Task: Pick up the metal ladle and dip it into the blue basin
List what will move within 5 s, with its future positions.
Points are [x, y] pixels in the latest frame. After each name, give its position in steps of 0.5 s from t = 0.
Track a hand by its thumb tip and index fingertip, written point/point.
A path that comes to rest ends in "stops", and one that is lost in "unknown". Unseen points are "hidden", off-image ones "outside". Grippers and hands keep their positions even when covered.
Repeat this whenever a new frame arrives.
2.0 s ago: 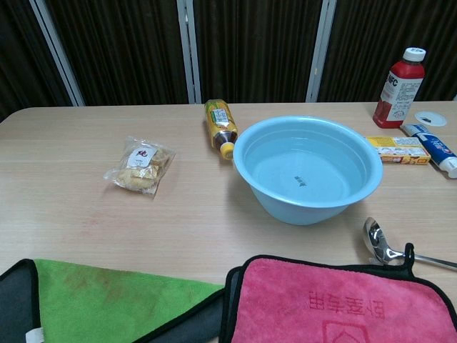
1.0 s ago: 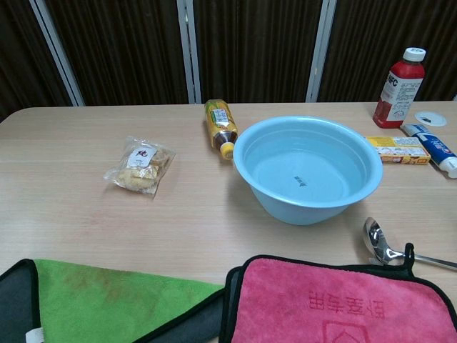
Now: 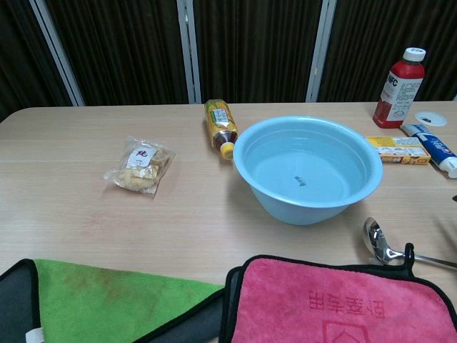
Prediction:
metal ladle: [426, 259] [426, 259] [426, 259] [426, 259] [426, 258] [427, 257] [428, 247] [437, 248] [447, 252] [452, 254] [455, 255]

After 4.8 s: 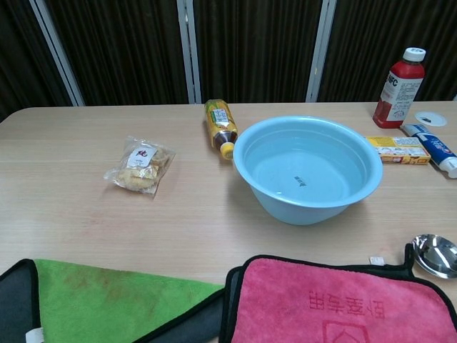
metal ladle: [454, 255] [456, 256] [456, 227] [455, 223] [449, 209] [424, 177] [386, 152] [358, 143] [346, 144] [343, 158] [338, 156]
robot hand with orange fingertips: outside outside outside outside outside outside [438, 114]/[428, 105] [397, 112]/[389, 105] [376, 123]/[369, 115] [371, 141]/[363, 134] [366, 138]/[358, 131]

